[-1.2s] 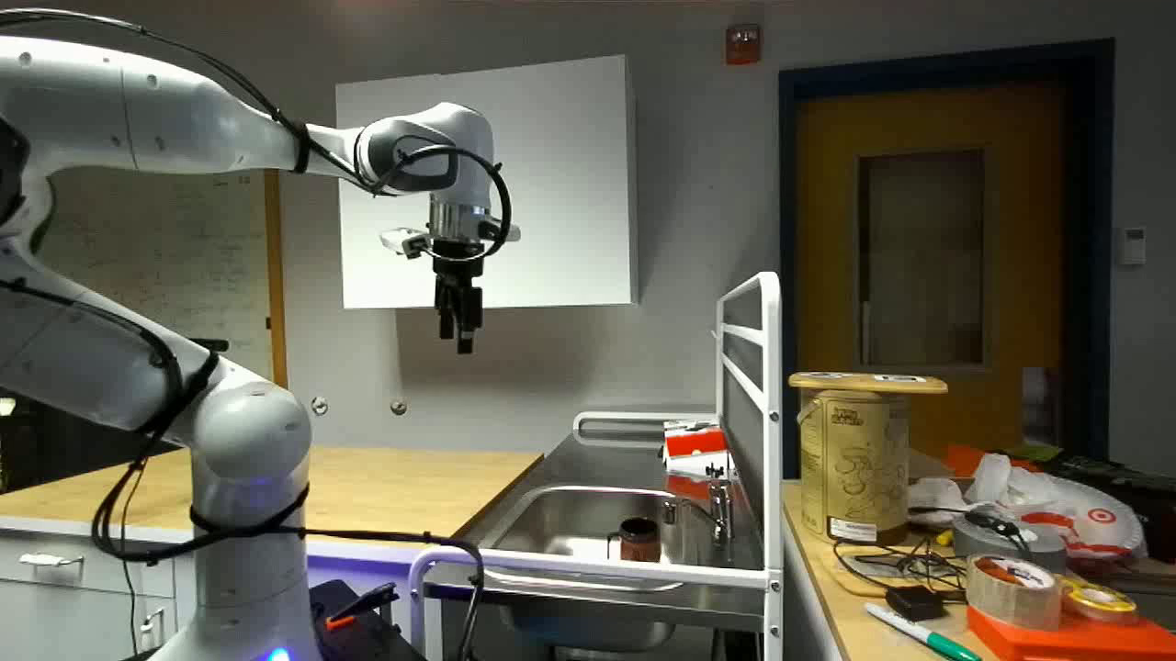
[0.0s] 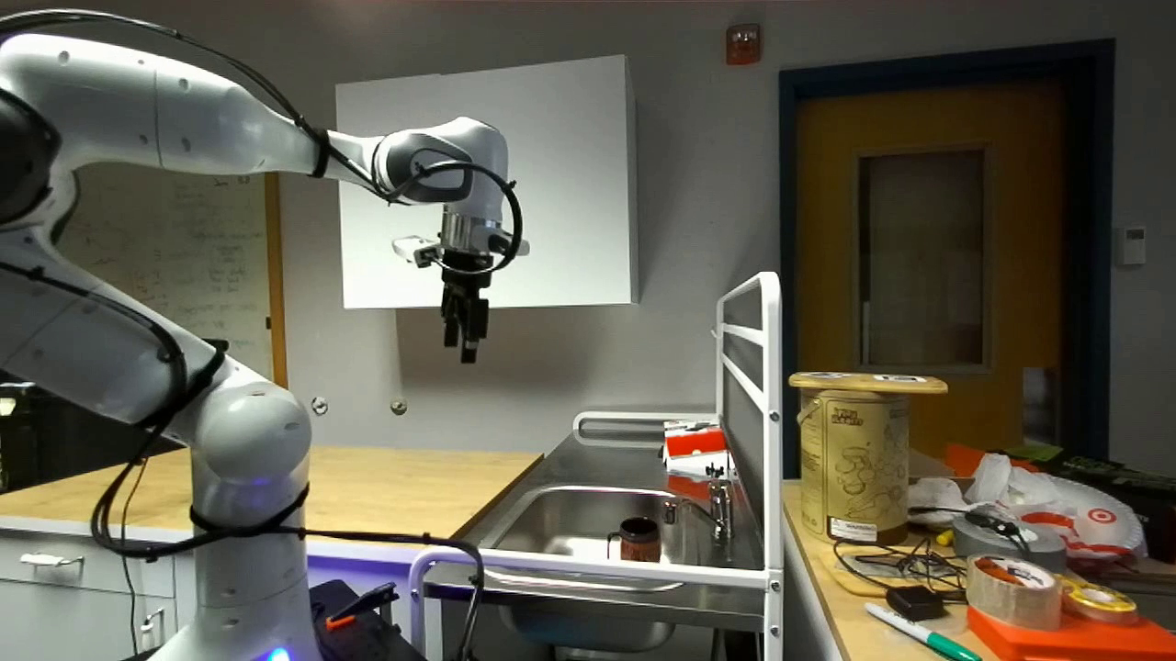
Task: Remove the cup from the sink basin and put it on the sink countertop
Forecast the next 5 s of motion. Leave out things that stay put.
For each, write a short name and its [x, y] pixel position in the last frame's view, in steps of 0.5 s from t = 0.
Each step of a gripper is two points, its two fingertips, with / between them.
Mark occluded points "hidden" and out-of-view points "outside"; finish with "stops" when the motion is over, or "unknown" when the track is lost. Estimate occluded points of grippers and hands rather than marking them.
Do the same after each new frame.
gripper: [468, 362]/[451, 346] [502, 388]/[491, 370] [551, 402]/[552, 387] [617, 437]/[627, 425] [660, 486]/[679, 480] [649, 479]/[671, 480] [644, 483]/[665, 485] [633, 508]/[654, 511] [593, 538]/[612, 542] [605, 544]/[613, 545] [622, 543]/[625, 544]

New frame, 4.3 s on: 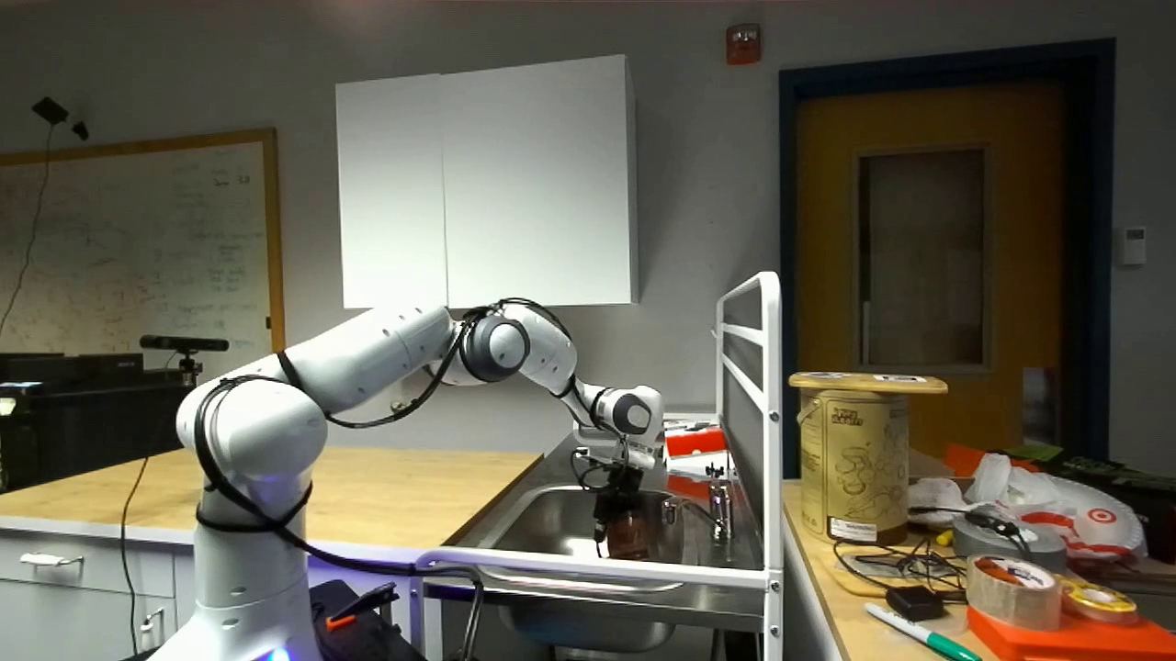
reddish-brown cup: [627, 540] [632, 538] [637, 536] [640, 533] [619, 513] [599, 479] [583, 443] [577, 447] [570, 451] [572, 459] [573, 461]
gripper: [599, 542]/[612, 544] [616, 544]/[620, 544] [625, 544]/[627, 544] [627, 537]/[630, 536] [611, 520]/[614, 519] [581, 487]/[584, 486] [568, 437]/[571, 436] [563, 429]/[565, 429] [564, 451]/[566, 451] [570, 459]/[571, 459] [569, 462]/[570, 463]

